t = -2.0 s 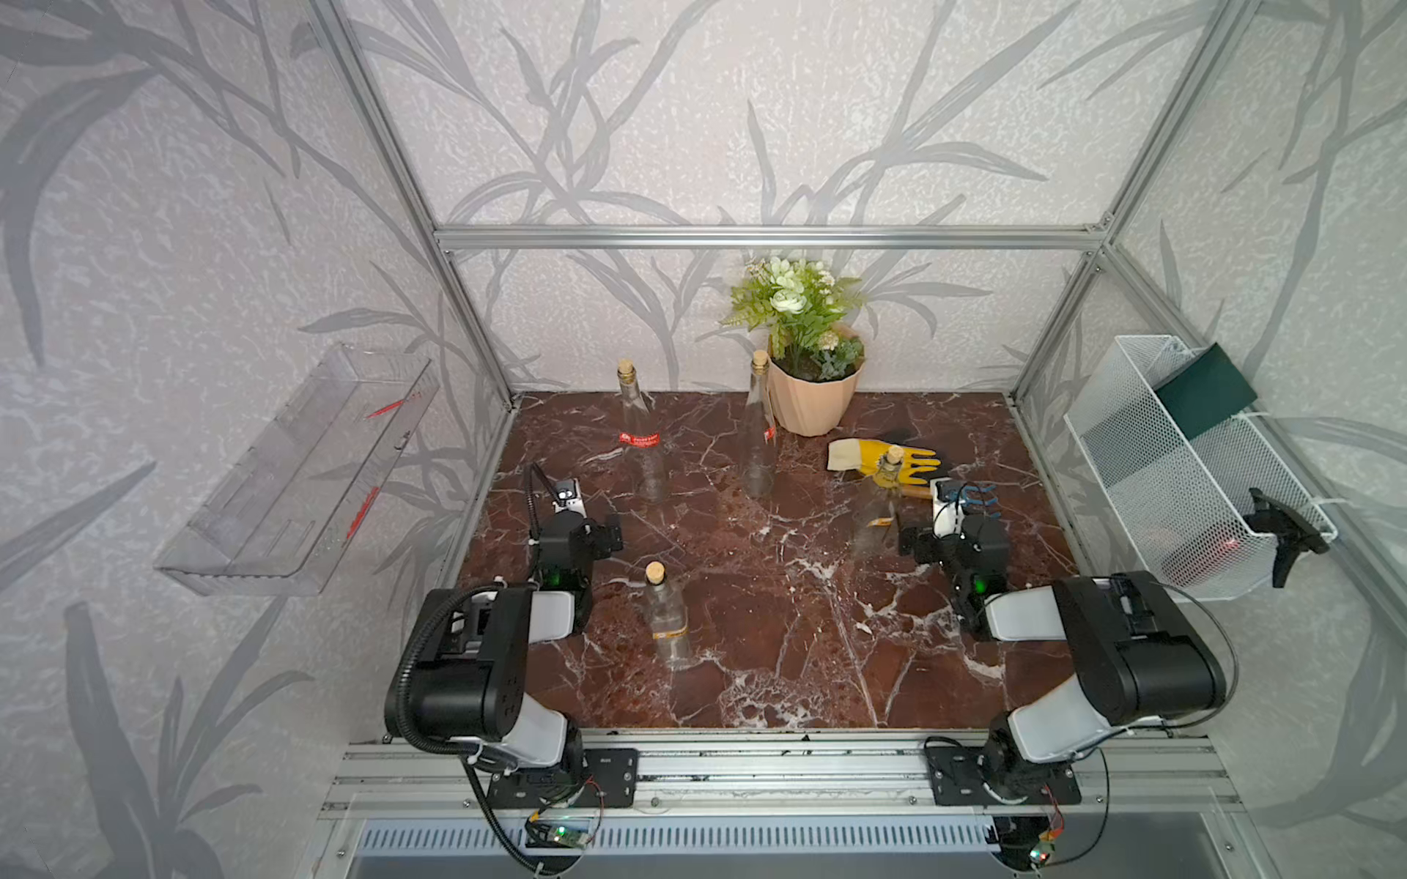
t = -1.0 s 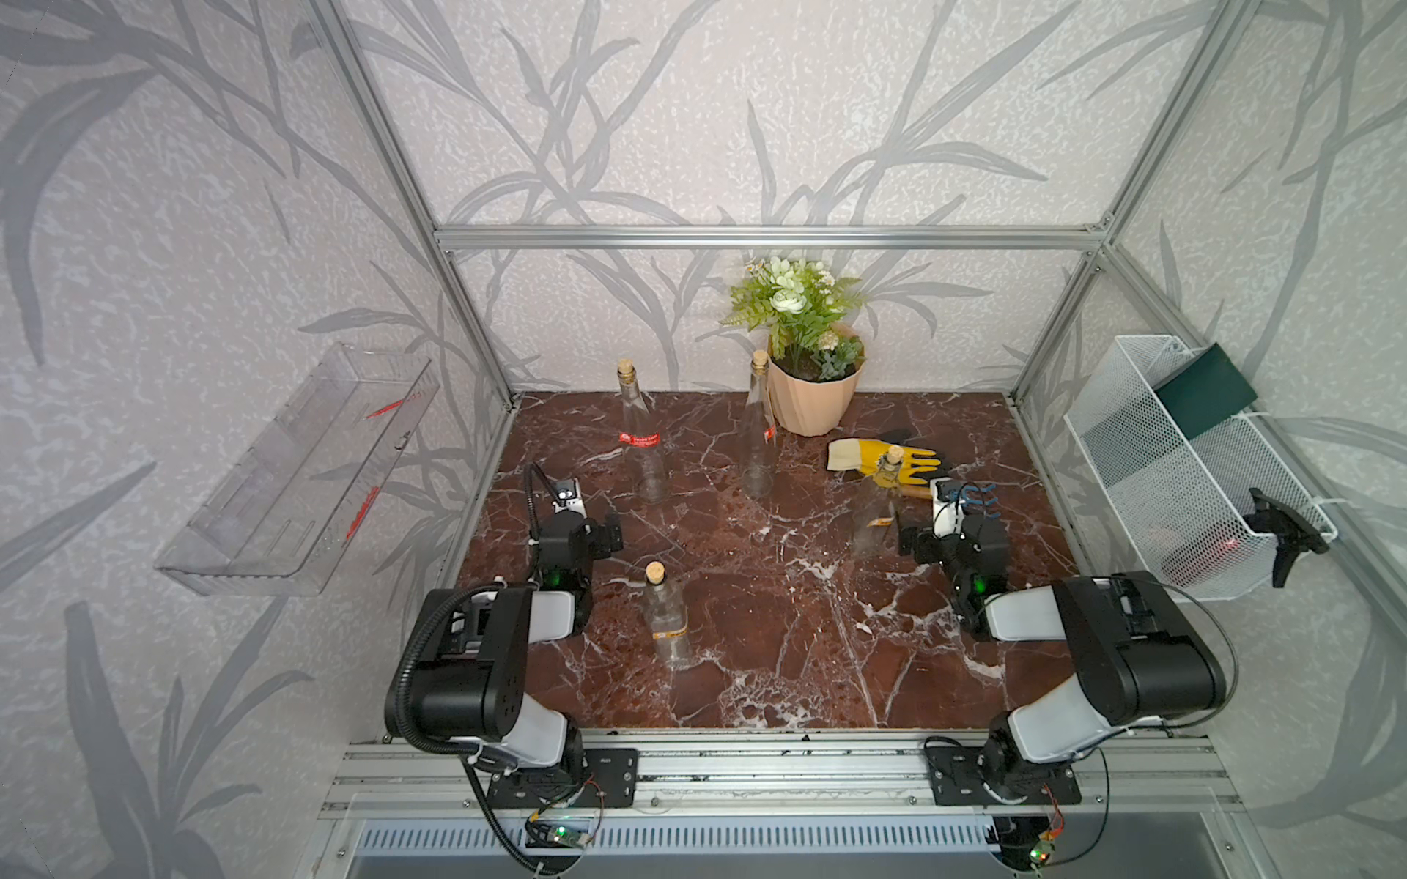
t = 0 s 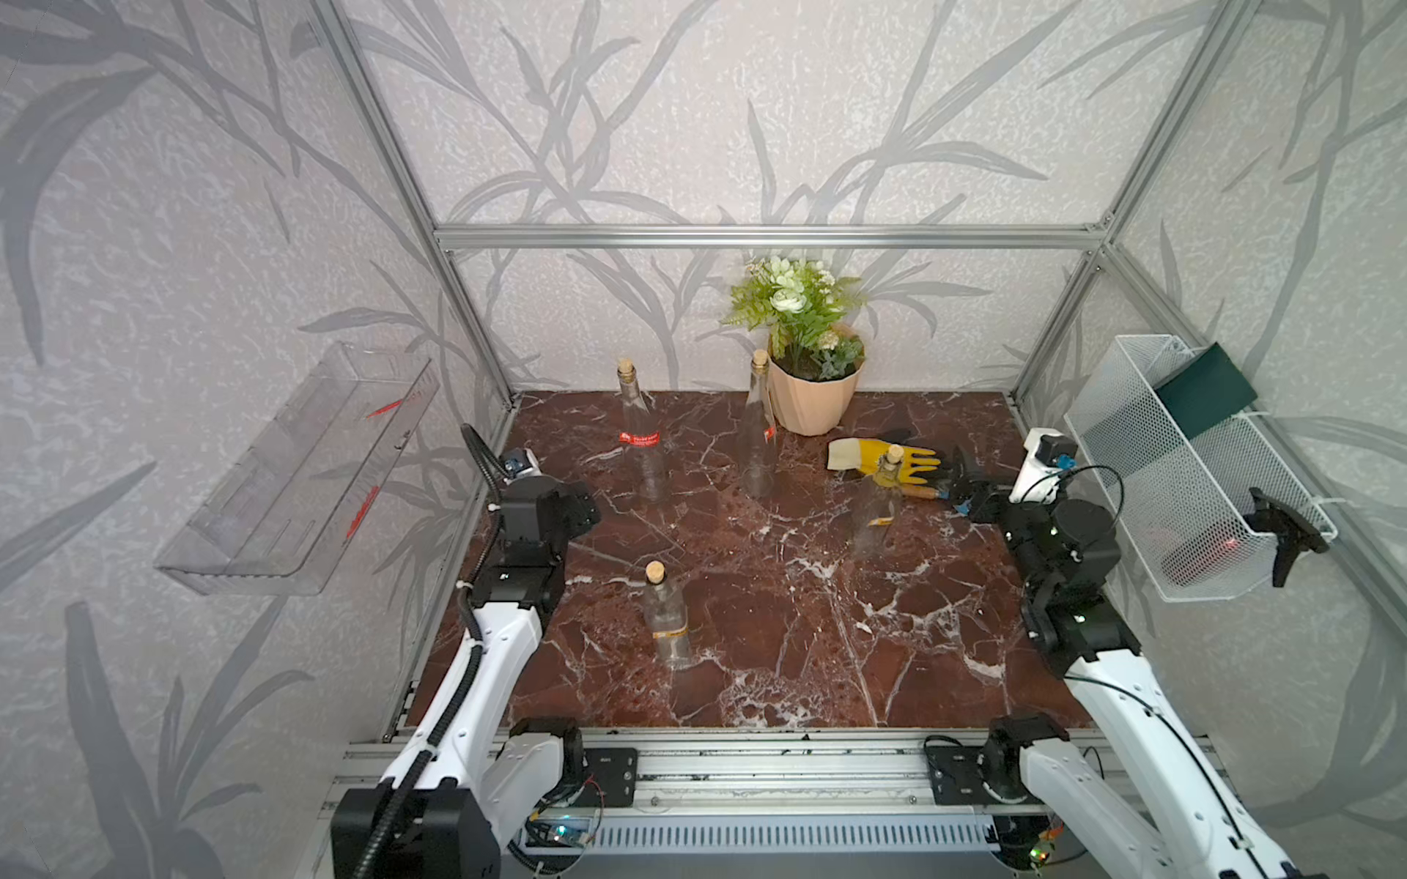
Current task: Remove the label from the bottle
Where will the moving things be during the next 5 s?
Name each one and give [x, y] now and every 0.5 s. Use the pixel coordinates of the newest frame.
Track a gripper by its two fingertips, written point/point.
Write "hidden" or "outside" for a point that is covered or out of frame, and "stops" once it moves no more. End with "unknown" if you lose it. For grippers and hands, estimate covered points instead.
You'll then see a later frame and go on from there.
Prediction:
corked glass bottle (yellow label): [877, 508] [877, 508] [877, 508] [874, 505] [863, 497] [838, 477] [832, 468] stops
robot's left gripper: [531, 506]/[580, 486] [552, 538]/[604, 523] [579, 543]/[629, 535] [586, 549]/[634, 540] [588, 550]/[635, 539] [590, 550]/[637, 539] [591, 548]/[637, 537] [591, 549]/[637, 536] [596, 572]/[635, 551] stops
robot's right gripper: [954, 450]/[1017, 453] [871, 492]/[922, 470] [854, 482]/[897, 460] [857, 471]/[882, 458] [849, 462]/[863, 454] [828, 434]/[843, 427] [821, 426]/[838, 419] [824, 432]/[863, 414] [801, 514]/[834, 475] [693, 605]/[709, 546] [641, 615]/[656, 562]

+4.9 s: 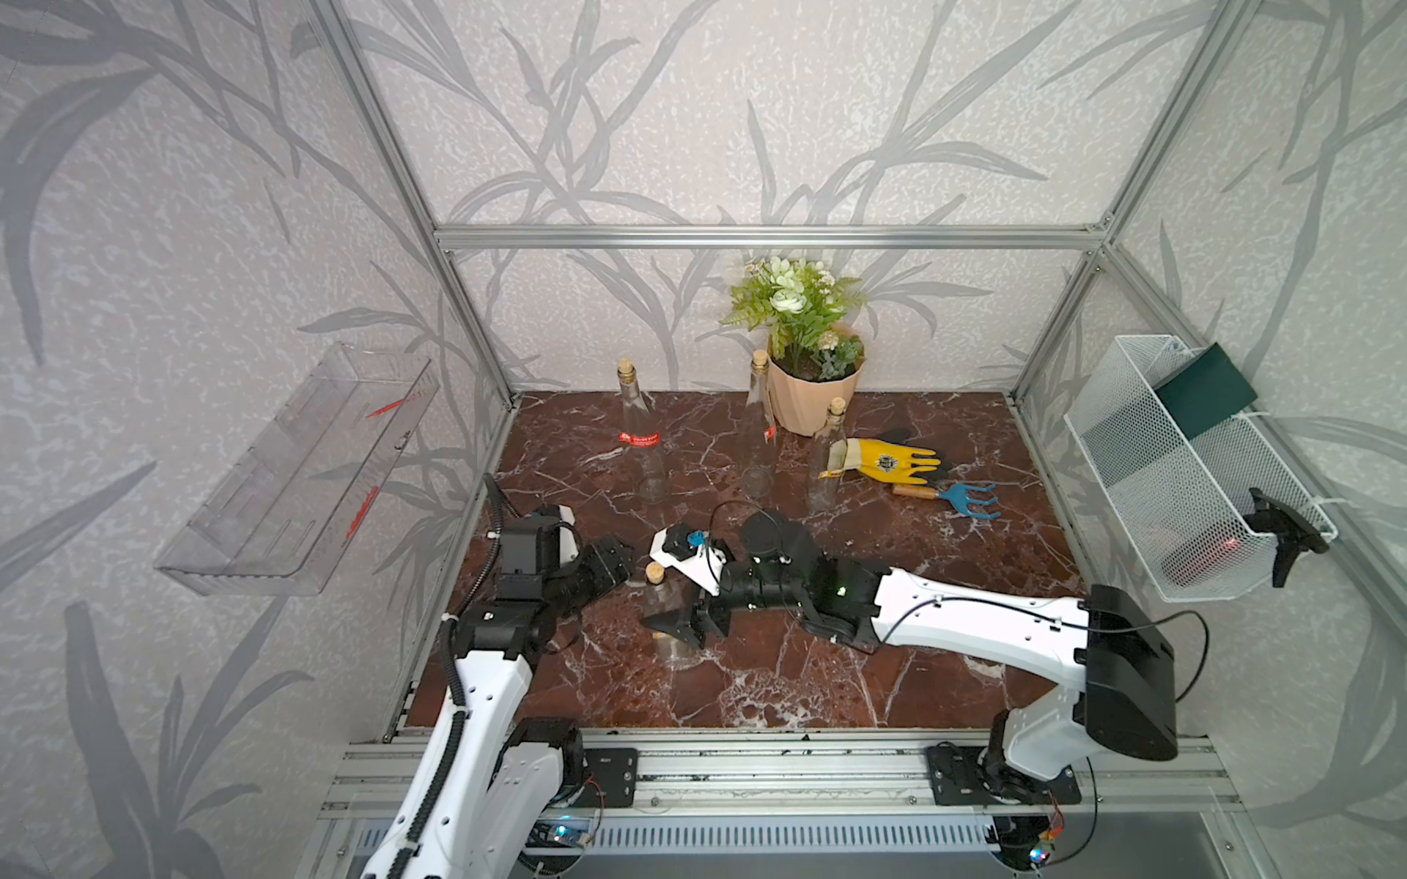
corked glass bottle (orange label): [668, 620] [668, 620] [688, 595] [707, 571] [715, 563] [710, 571] [714, 553] stops
orange label strip: [671, 633] [671, 633] [692, 607] [713, 580] [725, 572] [721, 576] [723, 555] stops
robot's left gripper: [602, 574]/[638, 549] [603, 571]/[639, 546] [603, 562]/[640, 541] [639, 534]/[676, 525] [657, 531]/[694, 534] [662, 551]/[697, 562] [663, 555]/[698, 569] [665, 552]/[700, 567] [669, 541]/[703, 556] [684, 512]/[712, 535] [702, 495]/[728, 521]
robot's right gripper: [644, 620]/[659, 563] [642, 599]/[653, 568] [658, 579]/[663, 560] [709, 512]/[710, 495] [712, 528]/[708, 511] [708, 533]/[702, 517] [706, 523]/[699, 506] [711, 540]/[701, 517] [714, 541]/[698, 498] [755, 554]/[751, 507] [759, 574]/[759, 530]

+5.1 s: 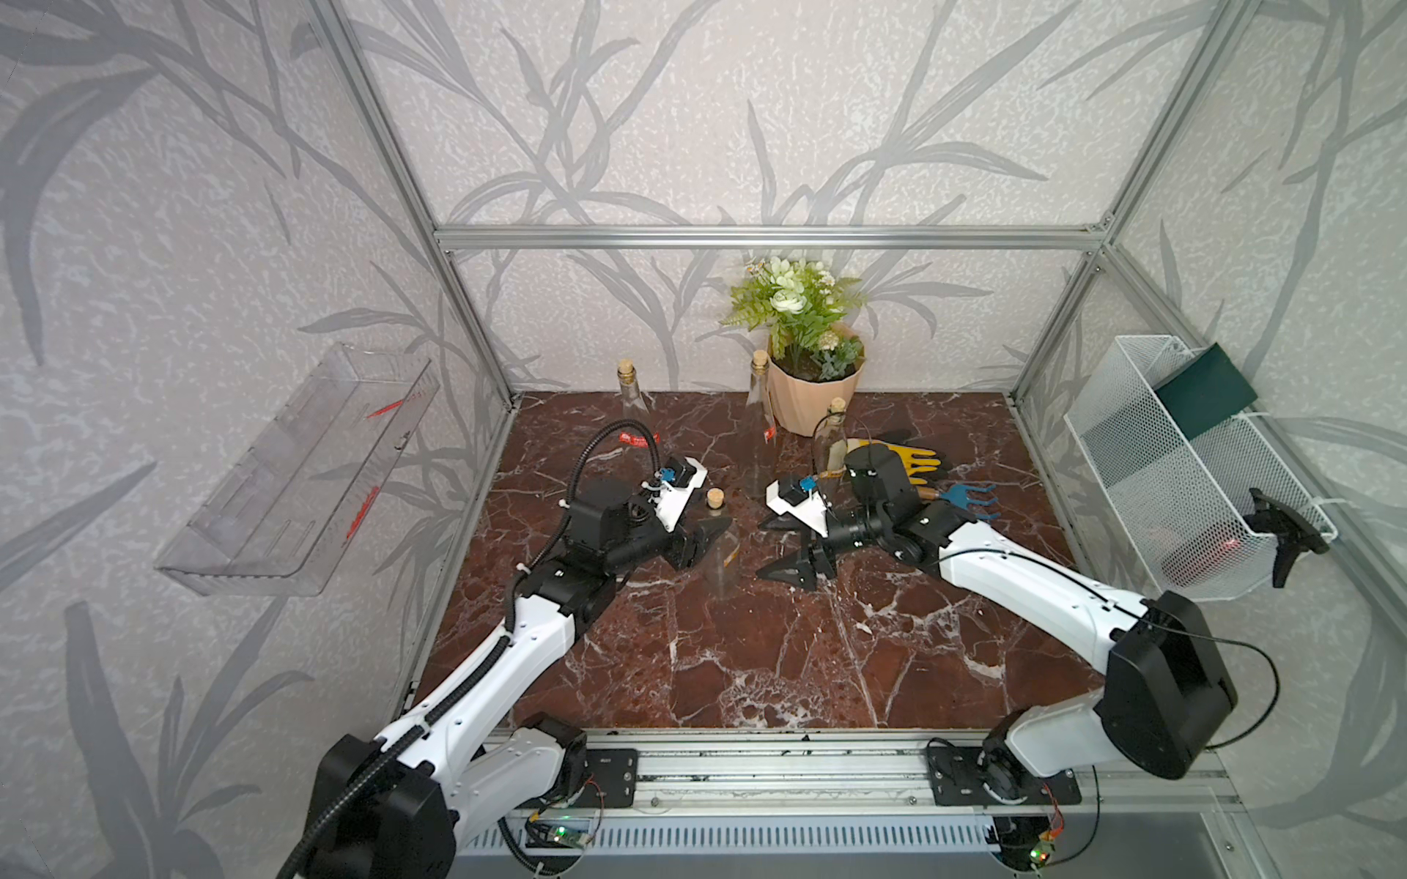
corked glass bottle (orange label): [719, 552] [717, 550] [704, 549] [688, 549] stops
orange label strip: [730, 556] [728, 553] [713, 550] [697, 552] hidden hidden hidden hidden hidden hidden [706, 554]
robot's left gripper: [704, 496]/[730, 521] [716, 500]/[732, 515] [709, 498]/[723, 509] [683, 502]/[701, 508] stops
robot's right gripper: [758, 573]/[759, 528] [758, 574]/[759, 530] [760, 583]/[763, 540] [728, 599]/[740, 557] [711, 587]/[726, 548] [711, 589]/[725, 550] [712, 590]/[725, 551] [713, 589]/[726, 549] [714, 585]/[727, 547] [701, 576]/[715, 540] [707, 559]/[721, 526]

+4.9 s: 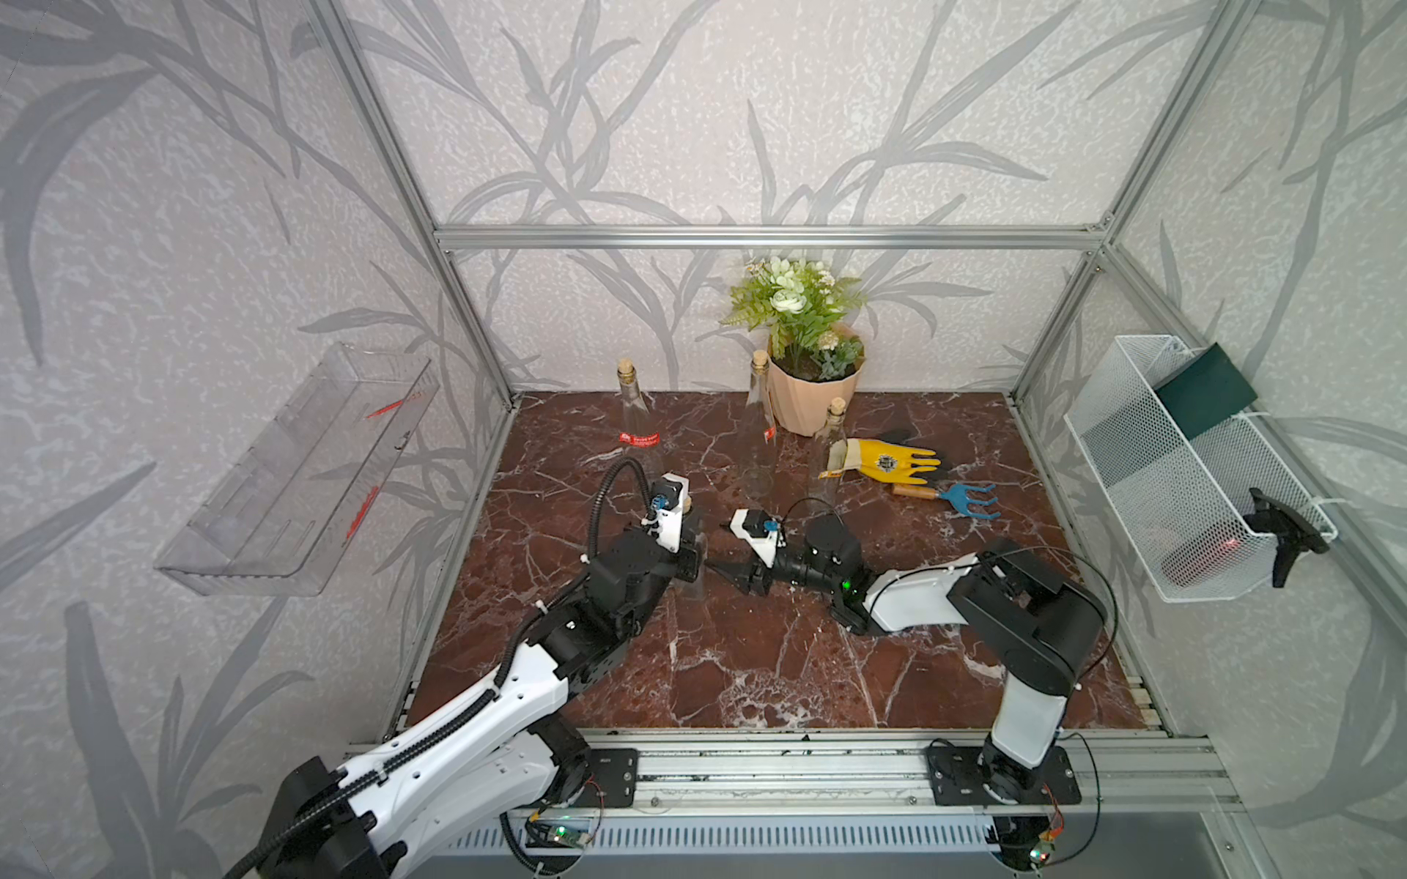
robot's right gripper: [706, 561]/[720, 526] [710, 556]/[723, 525] [709, 564]/[718, 540] [705, 572]/[713, 549] stops

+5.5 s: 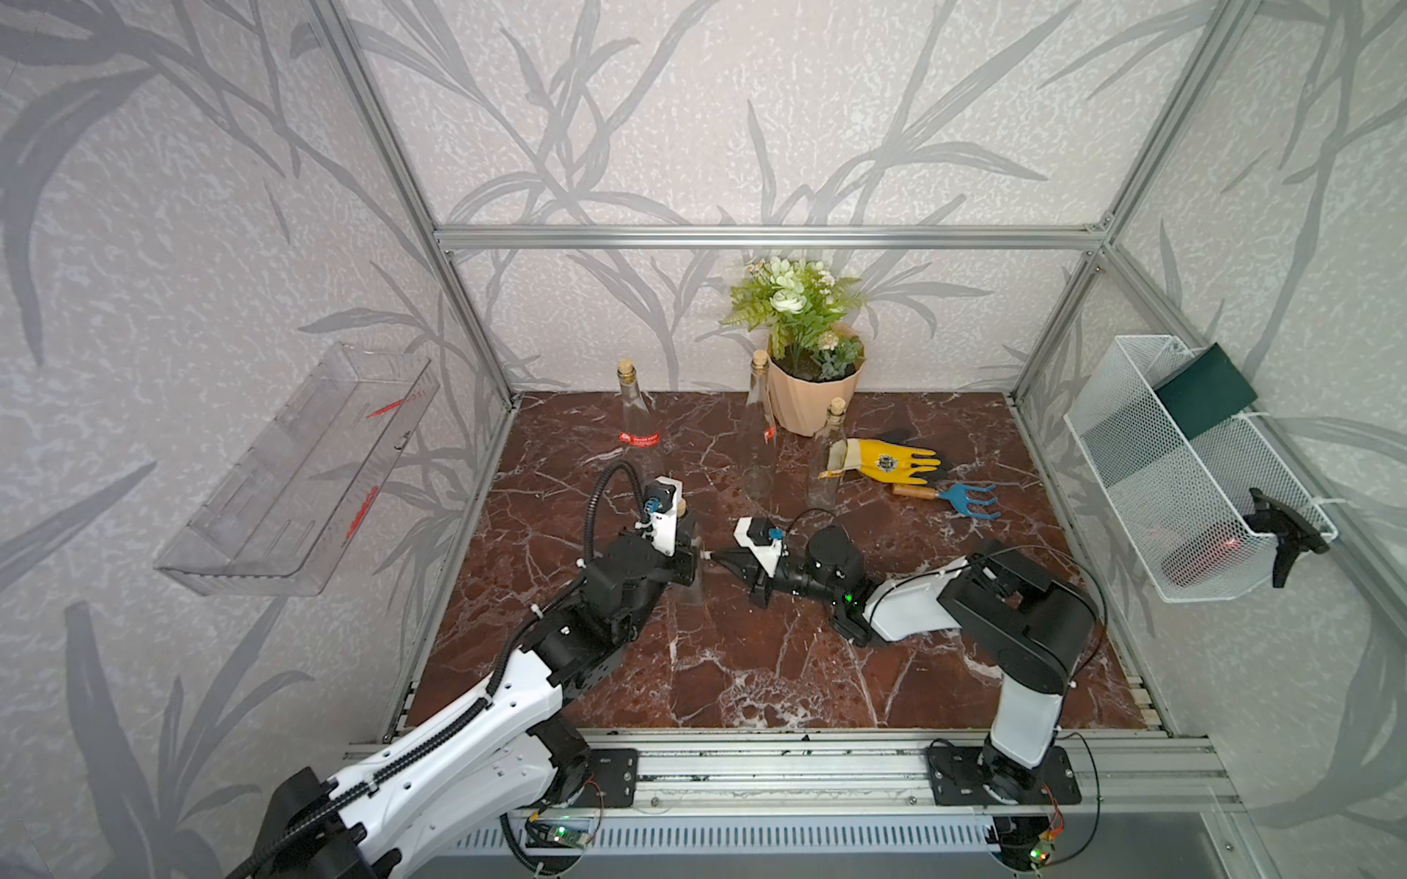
robot's right gripper: [712, 554]/[713, 553] [714, 552]/[714, 551] [716, 549]/[716, 548] [717, 546]/[718, 545] [719, 543]/[719, 542] [719, 544]/[720, 543] [719, 539]/[719, 538] [718, 534]/[718, 534] [717, 530]/[718, 529] stops

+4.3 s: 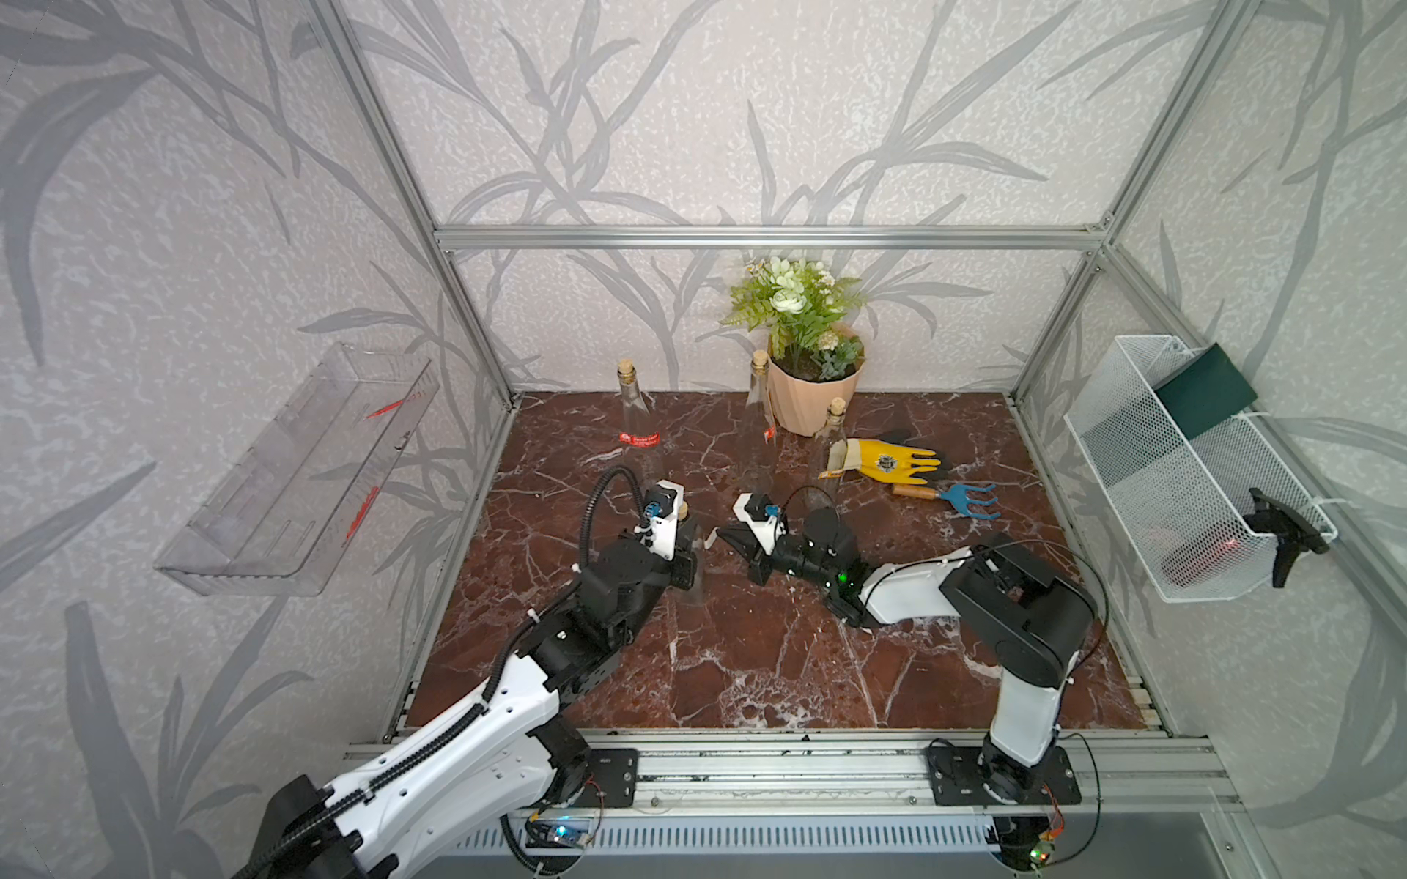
corked glass bottle (orange label): [686, 558] [686, 558] [686, 558] [686, 559] [684, 560] [690, 543] [699, 522] [705, 498] [702, 469] [701, 458] [703, 455]
orange label strip: [710, 538] [708, 535] [706, 532] [705, 525] [700, 509] [720, 512] [746, 521] [768, 527] stops
robot's left gripper: [680, 510]/[697, 516] [680, 510]/[697, 516] [680, 510]/[697, 516] [680, 511]/[697, 517] [679, 512]/[696, 518] [679, 513]/[696, 519] [687, 503]/[704, 510] [707, 457]/[724, 462] [697, 429]/[714, 432] [703, 420]/[719, 422] [703, 418]/[719, 420]
robot's right gripper: [718, 530]/[719, 529] [714, 524]/[715, 523] [713, 520]/[714, 519] [713, 519]/[714, 518] [713, 518]/[714, 517] [719, 518]/[719, 517] [762, 520]/[762, 519] [774, 546]/[775, 545] stops

